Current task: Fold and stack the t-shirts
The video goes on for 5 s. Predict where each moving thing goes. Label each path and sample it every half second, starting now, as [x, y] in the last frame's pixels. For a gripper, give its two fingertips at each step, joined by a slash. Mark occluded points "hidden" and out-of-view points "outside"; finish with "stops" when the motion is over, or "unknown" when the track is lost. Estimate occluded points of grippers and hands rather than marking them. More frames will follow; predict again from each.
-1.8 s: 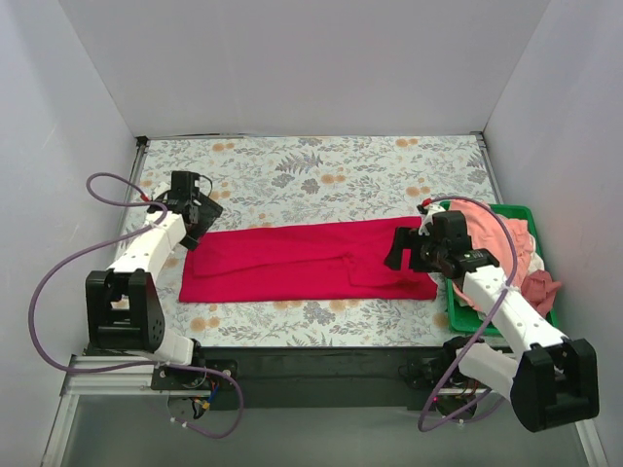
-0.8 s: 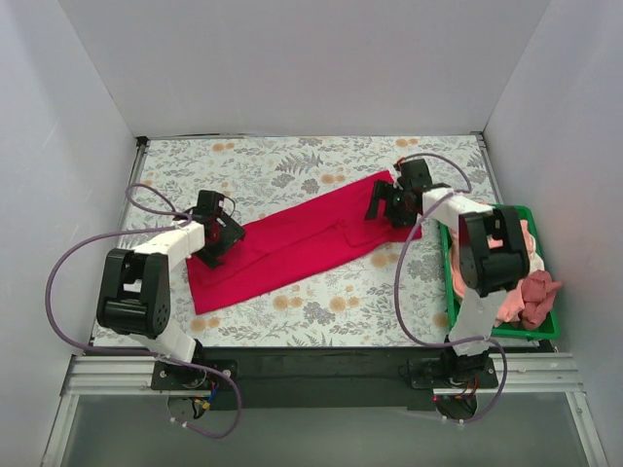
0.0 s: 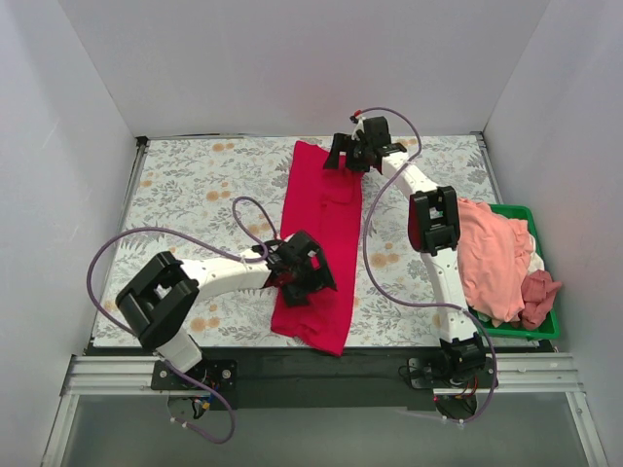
red t-shirt: [319, 245] [324, 252] [324, 252] [324, 252] [324, 252] [323, 253] [321, 255] [321, 243] [321, 222] [321, 217] [321, 213]
robot's left gripper: [308, 303]/[336, 290] [313, 309]/[344, 300] [265, 319]/[297, 306] [274, 339]/[299, 331] [281, 341]/[293, 338] [285, 344]/[287, 344] [280, 353]/[282, 353] [301, 308]/[303, 307] [296, 249]/[298, 248] [288, 224]/[290, 223] [291, 215]/[292, 215]
robot's right gripper: [324, 168]/[345, 170] [322, 164]/[344, 165] [350, 165]/[378, 162] [355, 286]/[384, 282] [347, 351]/[372, 344] [355, 356]/[372, 353] [359, 360]/[359, 360] [357, 310]/[357, 310] [355, 246]/[355, 246] [355, 224]/[355, 224] [354, 214]/[354, 214]

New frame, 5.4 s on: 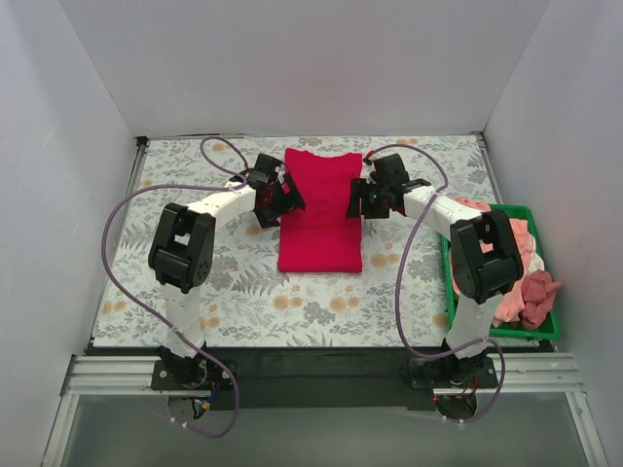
red t-shirt: [321, 213] [321, 213] [321, 213] [321, 213] [317, 225] [317, 264] [318, 253] [319, 236] [320, 229] stops
robot's left gripper: [280, 224]/[304, 209] [270, 249]/[296, 232] [274, 275]/[292, 262] [286, 270]/[288, 269] [284, 283]/[285, 282] [275, 326]/[276, 325] [281, 298]/[282, 297] [285, 231]/[287, 230] [286, 200]/[288, 199] [281, 200]/[298, 190] [271, 213]/[297, 199]
robot's right gripper: [346, 216]/[364, 216] [350, 243]/[376, 242] [353, 267]/[371, 267] [356, 270]/[361, 270] [357, 281]/[357, 281] [359, 329]/[359, 329] [356, 299]/[356, 299] [361, 237]/[361, 237] [361, 205]/[361, 205] [351, 198]/[366, 200] [351, 210]/[379, 212]

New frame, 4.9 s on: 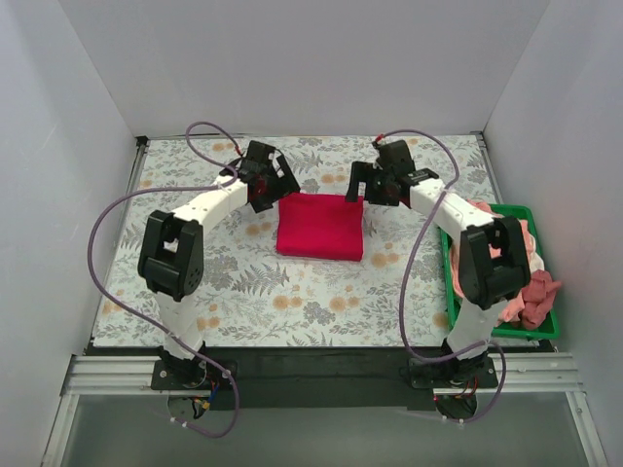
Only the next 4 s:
red t-shirt: [320, 227] [320, 227] [320, 225] [295, 213] [242, 190] [206, 176] [188, 170] stops
robot's left gripper: [273, 206]/[298, 191] [271, 234]/[295, 223] [287, 229]/[292, 227] [268, 216]/[270, 216] [209, 190]/[211, 190] [168, 178]/[170, 177] [138, 176]/[162, 170] [163, 142]/[192, 123] [256, 245]/[286, 231]
robot's right gripper: [347, 199]/[374, 201] [360, 246]/[388, 248] [364, 234]/[391, 233] [374, 238]/[403, 236] [386, 238]/[418, 236] [397, 237]/[430, 236] [401, 235]/[434, 234] [410, 230]/[444, 233] [406, 247]/[440, 250]

